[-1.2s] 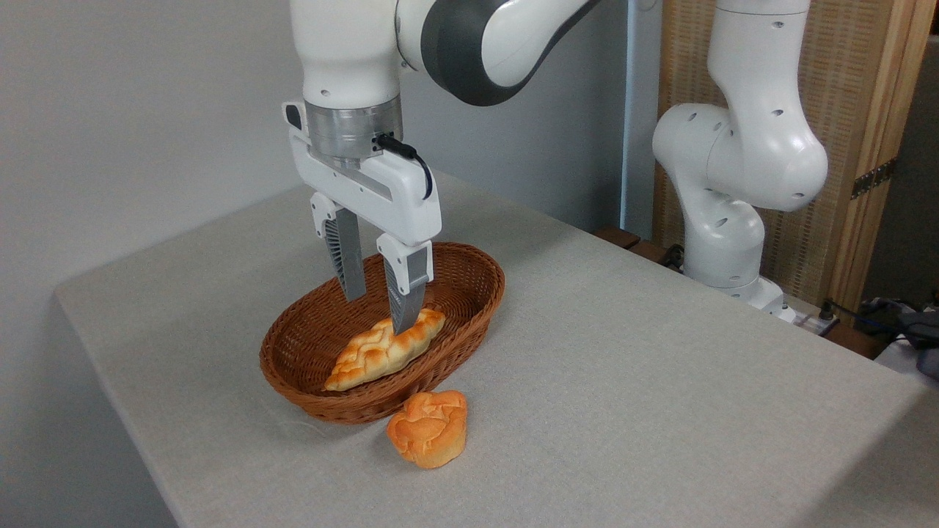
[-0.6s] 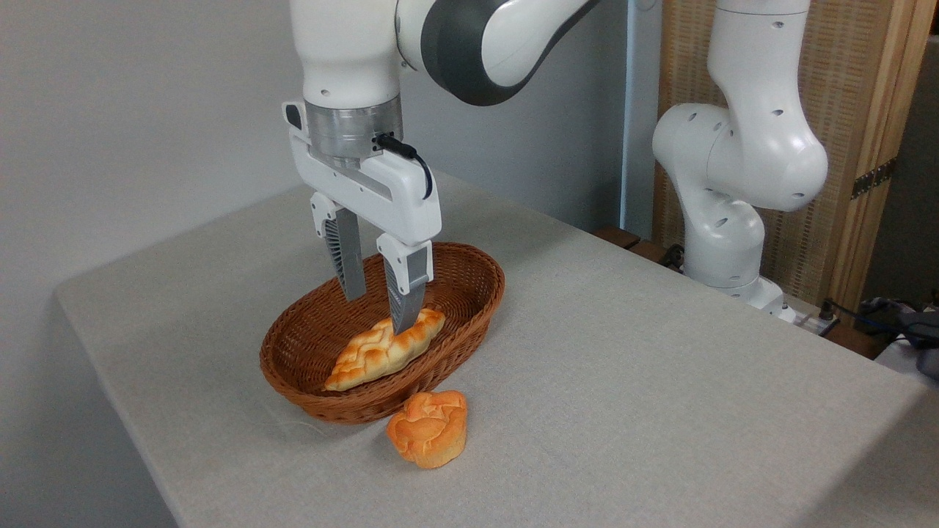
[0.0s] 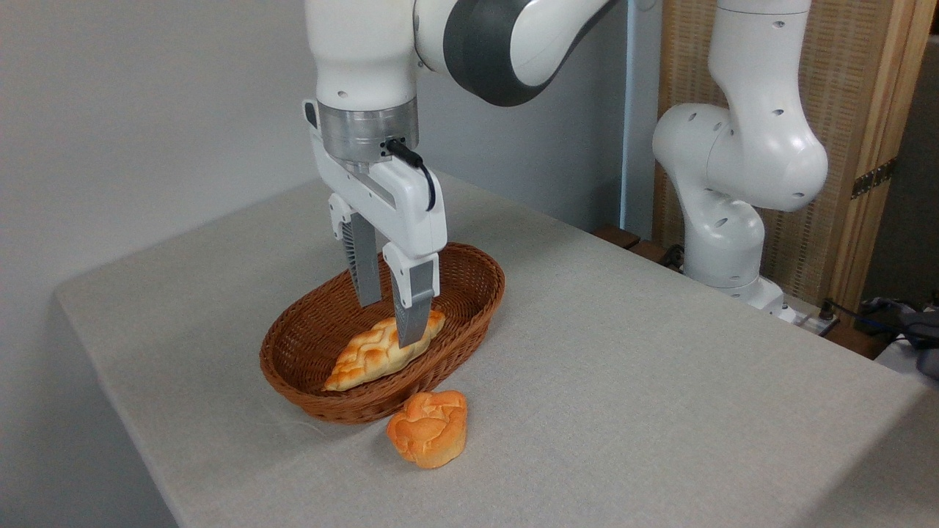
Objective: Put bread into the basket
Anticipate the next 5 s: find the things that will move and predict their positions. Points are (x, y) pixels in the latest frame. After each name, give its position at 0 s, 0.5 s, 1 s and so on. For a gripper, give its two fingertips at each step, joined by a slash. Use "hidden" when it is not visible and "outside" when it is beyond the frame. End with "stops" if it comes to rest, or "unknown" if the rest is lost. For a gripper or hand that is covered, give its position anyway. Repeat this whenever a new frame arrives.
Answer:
robot gripper: (370, 305)/(408, 346) (396, 317)/(411, 363) (422, 330)/(414, 380) (442, 348)/(414, 401) (453, 373)/(411, 427) (463, 395)/(413, 448) (469, 406)/(420, 459) (470, 410)/(425, 462) (468, 413)/(429, 459) (468, 419)/(439, 457) (469, 427)/(450, 455)

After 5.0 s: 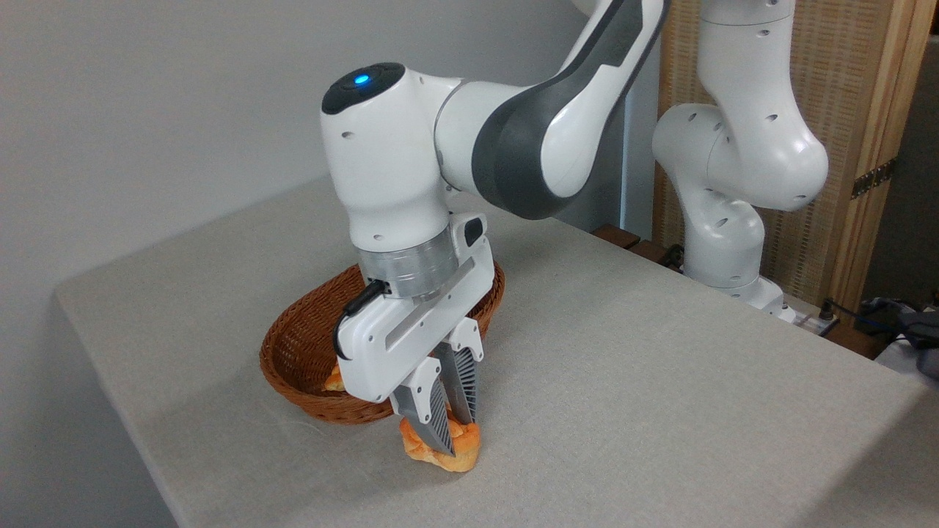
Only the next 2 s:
round orange bread roll: (442, 440) (442, 436) (411, 396) (370, 355) (380, 353)
robot gripper: (469, 427)/(450, 455) (471, 421)/(453, 447) (440, 383)/(424, 406) (390, 340)/(380, 362) (365, 324)/(359, 339)

